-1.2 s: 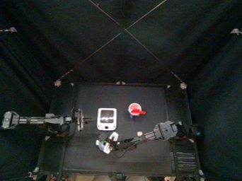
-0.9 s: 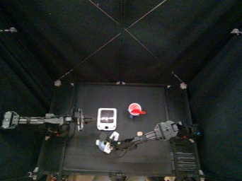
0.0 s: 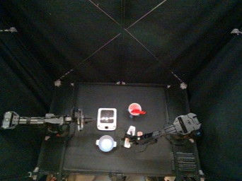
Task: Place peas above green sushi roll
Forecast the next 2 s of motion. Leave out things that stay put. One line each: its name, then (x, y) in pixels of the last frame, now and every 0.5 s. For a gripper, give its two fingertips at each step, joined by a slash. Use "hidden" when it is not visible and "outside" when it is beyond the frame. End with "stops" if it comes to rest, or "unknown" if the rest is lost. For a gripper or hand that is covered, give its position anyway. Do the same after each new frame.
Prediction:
green pea pod: (131, 138) (131, 134) (131, 132) stops
right gripper: (130, 139)/(132, 136) (131, 136)/(132, 133) (131, 135)/(132, 131) stops

